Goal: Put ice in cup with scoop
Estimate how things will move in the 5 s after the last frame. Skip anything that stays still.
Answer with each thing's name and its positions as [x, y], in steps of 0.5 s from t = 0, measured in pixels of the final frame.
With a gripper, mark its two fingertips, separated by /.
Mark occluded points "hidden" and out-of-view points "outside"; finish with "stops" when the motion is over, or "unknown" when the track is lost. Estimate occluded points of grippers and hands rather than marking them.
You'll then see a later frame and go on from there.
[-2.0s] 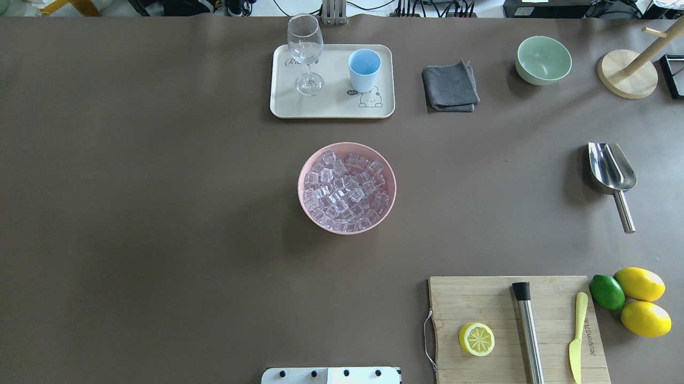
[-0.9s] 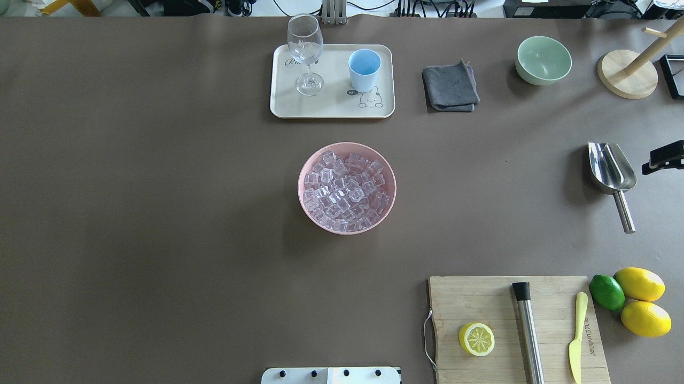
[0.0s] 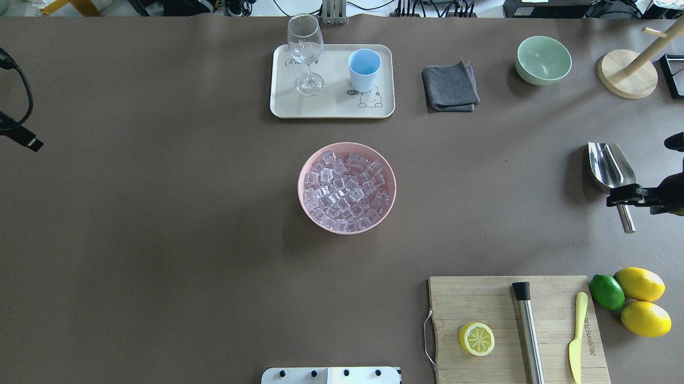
metal scoop: [613, 178] [613, 178] [613, 178] [614, 179] [614, 179] [611, 181] [605, 176] [598, 161] [583, 145] [527, 152] [482, 177]
robot's left gripper: [9, 130]/[40, 149] [69, 139]/[91, 162] [127, 150]/[139, 180] [173, 159]/[178, 194] [226, 167]/[226, 208] [250, 179]/[250, 219] [270, 187]/[269, 227] [292, 190]/[292, 229] [293, 180]/[293, 218] [293, 178]/[295, 215] [299, 182]/[300, 219]
robot's right gripper: [607, 202]/[648, 208] [610, 214]/[650, 221] [601, 220]/[633, 226] [607, 224]/[622, 226] [604, 222]/[623, 225] [606, 222]/[617, 224] [611, 227]/[620, 227] [623, 208]/[630, 205] [621, 193]/[627, 188] [580, 188]/[584, 180] [541, 204]/[544, 194]

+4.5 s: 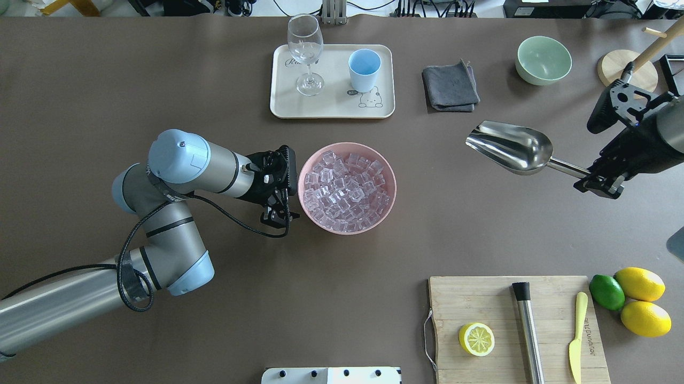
metal scoop: [525, 153] [481, 178] [465, 183] [451, 181] [436, 179] [419, 182] [400, 187] [383, 191] [392, 197] [384, 193] [382, 191]
robot's left gripper: [294, 178]/[295, 216] [299, 182]/[300, 219] [301, 183]/[303, 220] [301, 186]/[303, 223] [298, 187]/[300, 225] [299, 188]/[301, 226] [299, 188]/[301, 226] [299, 188]/[301, 226] [299, 188]/[301, 226] [304, 192]/[306, 230] [309, 195]/[310, 233]
robot's right gripper: [578, 188]/[582, 180] [540, 205]/[543, 195] [528, 201]/[529, 190] [509, 187]/[510, 177] [490, 179]/[491, 168] [465, 185]/[466, 174] [453, 193]/[454, 182] [440, 197]/[440, 187] [439, 199]/[439, 189] [438, 202]/[438, 192] [432, 203]/[434, 194]

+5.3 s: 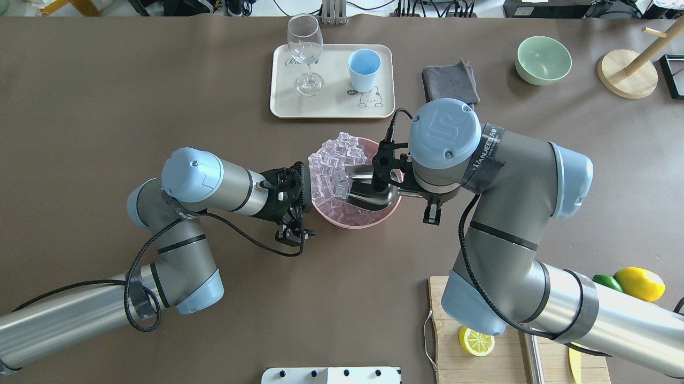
metal scoop: [382, 189] [379, 189] [378, 190] [381, 186] [381, 177] [388, 166] [400, 134] [412, 89] [412, 64] [411, 67] [410, 69]
small clump of clear ice cubes: [341, 185] [340, 181] [341, 180] [343, 179] [345, 169] [350, 154] [364, 122] [379, 77] [383, 52] [382, 61] [380, 68]
robot's left gripper: [310, 195]/[311, 233] [310, 195]/[311, 234] [310, 195]/[311, 233] [309, 195]/[310, 234] [308, 195]/[309, 234] [302, 195]/[304, 233] [301, 195]/[303, 233] [296, 190]/[298, 229] [263, 179]/[265, 218] [204, 167]/[214, 202] [112, 108]/[138, 131]
robot's right gripper: [434, 204]/[435, 195] [428, 208]/[431, 199] [423, 218]/[426, 209] [425, 213]/[429, 205] [425, 210]/[429, 202] [429, 203]/[433, 195] [437, 181]/[442, 173] [447, 131]/[453, 126] [437, 92]/[443, 88] stops

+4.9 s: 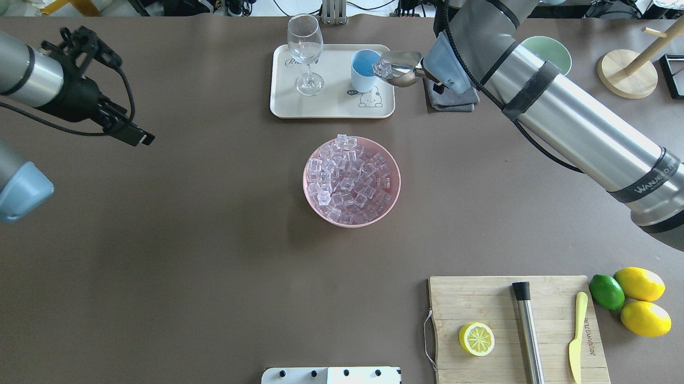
metal scoop: [410, 70] [408, 66] [421, 56] [493, 62] [612, 108] [666, 146] [676, 160] [677, 166] [674, 172] stops
robot's left gripper: [131, 120]/[155, 145] [1, 63]/[42, 74] outside outside outside outside outside outside outside outside outside
robot's right gripper: [437, 93]/[444, 88] [437, 87]/[444, 82] [443, 77]/[450, 72] [526, 94]/[533, 89] [654, 157]/[664, 155] outside outside outside outside outside outside

